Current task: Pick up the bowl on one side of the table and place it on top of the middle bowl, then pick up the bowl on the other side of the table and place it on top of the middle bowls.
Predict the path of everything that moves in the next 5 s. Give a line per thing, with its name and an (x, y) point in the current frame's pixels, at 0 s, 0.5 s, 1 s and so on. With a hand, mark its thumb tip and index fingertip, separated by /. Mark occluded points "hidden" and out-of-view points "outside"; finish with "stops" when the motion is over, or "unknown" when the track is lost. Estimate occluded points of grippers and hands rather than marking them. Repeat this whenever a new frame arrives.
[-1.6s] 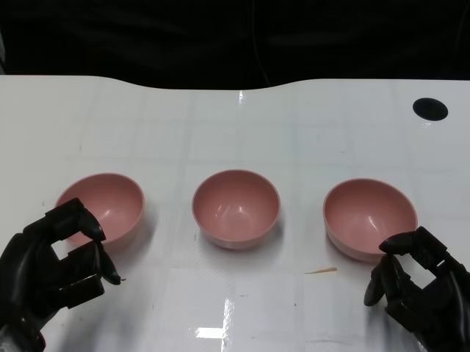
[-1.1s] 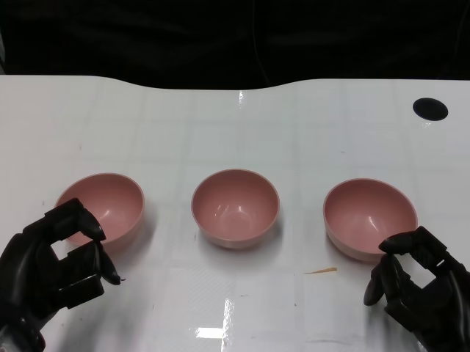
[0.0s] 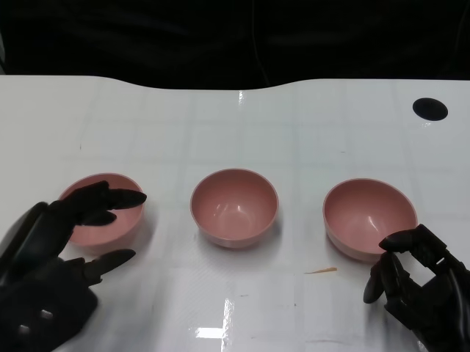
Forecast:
pink bowl: (100, 213) (100, 213) (100, 213) (98, 210) (102, 201) (112, 187) (132, 165) (184, 150) (223, 160) (233, 172) (230, 173)
left robot hand: (134, 253)/(145, 197) (123, 254)/(135, 205) (112, 255)/(125, 212) (109, 251)/(116, 221) (120, 237)/(116, 210) (135, 221)/(124, 193) (151, 206)/(143, 176) (189, 200)/(186, 169) (216, 209)/(223, 179) (227, 217)/(234, 185) (225, 218)/(232, 184)
right robot hand: (366, 301)/(380, 245) (365, 301)/(378, 245) (363, 301)/(376, 244) (362, 301)/(375, 245) (362, 301)/(375, 245) (362, 301)/(376, 245) (363, 300)/(376, 244) (361, 302)/(373, 245) (358, 301)/(370, 244) (351, 299)/(365, 243) (352, 299)/(367, 242)

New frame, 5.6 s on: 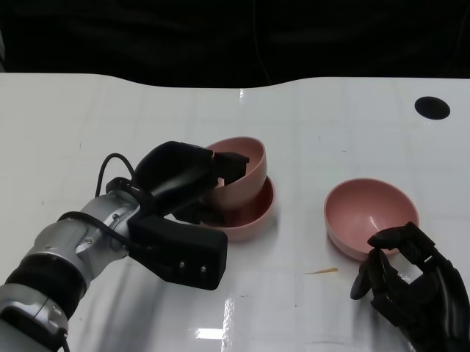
pink bowl: (227, 174) (233, 181) (235, 181) (236, 183) (233, 187) (231, 191) stops
left robot hand: (223, 219)/(230, 184) (227, 223)/(237, 194) (226, 226)/(244, 202) (227, 227)/(240, 203) (231, 233)/(247, 201) (236, 238)/(254, 199) (227, 242)/(237, 199) (197, 242)/(184, 202) (158, 311)/(144, 264) (149, 316)/(135, 268) (140, 321)/(127, 273)
right robot hand: (353, 298)/(369, 241) (353, 298)/(368, 242) (352, 298)/(367, 241) (353, 297)/(368, 241) (354, 298)/(368, 242) (354, 298)/(369, 242) (355, 299)/(370, 243) (359, 300)/(373, 243) (363, 296)/(377, 241) (365, 289)/(371, 228) (367, 282)/(365, 215)

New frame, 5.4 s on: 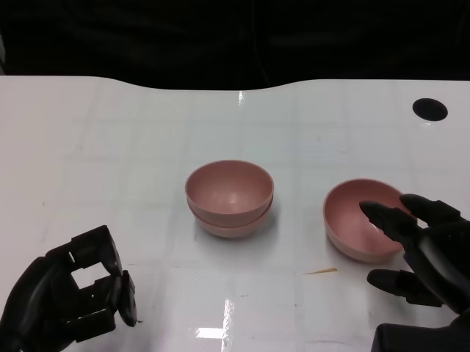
pink bowl: (370, 220) (374, 218) (377, 215) (368, 183) (350, 131) (320, 106) (271, 123) (242, 140) (241, 158) (240, 167) (234, 166)
right robot hand: (369, 276)/(361, 205) (362, 273)/(354, 210) (355, 269)/(346, 215) (345, 237)/(339, 192) (332, 186)/(332, 150) (309, 161)/(311, 131) (272, 176)/(267, 145) (248, 192)/(240, 161) (245, 207)/(238, 177) (243, 214)/(235, 184) (238, 213)/(228, 184)

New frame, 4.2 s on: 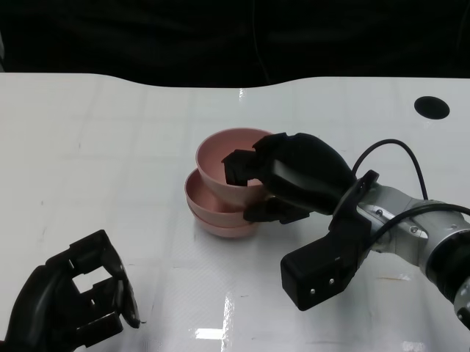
pink bowl: (241, 167) (240, 166) (230, 166) (226, 173) (224, 180) (225, 187) stops
right robot hand: (244, 215)/(237, 186) (242, 213)/(234, 183) (235, 213)/(225, 184) (233, 221)/(222, 193) (234, 225)/(217, 193) (241, 232)/(209, 186) (250, 240)/(211, 181) (257, 235)/(217, 166) (273, 216)/(236, 138) (314, 208)/(298, 131) (327, 227)/(320, 162)

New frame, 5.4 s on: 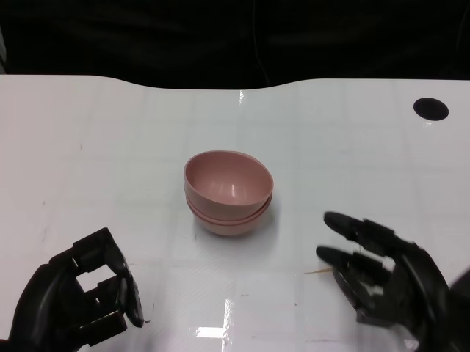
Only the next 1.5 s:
right robot hand: (317, 251)/(325, 216) (358, 283)/(392, 232) (387, 319)/(410, 263) (388, 318)/(410, 263)

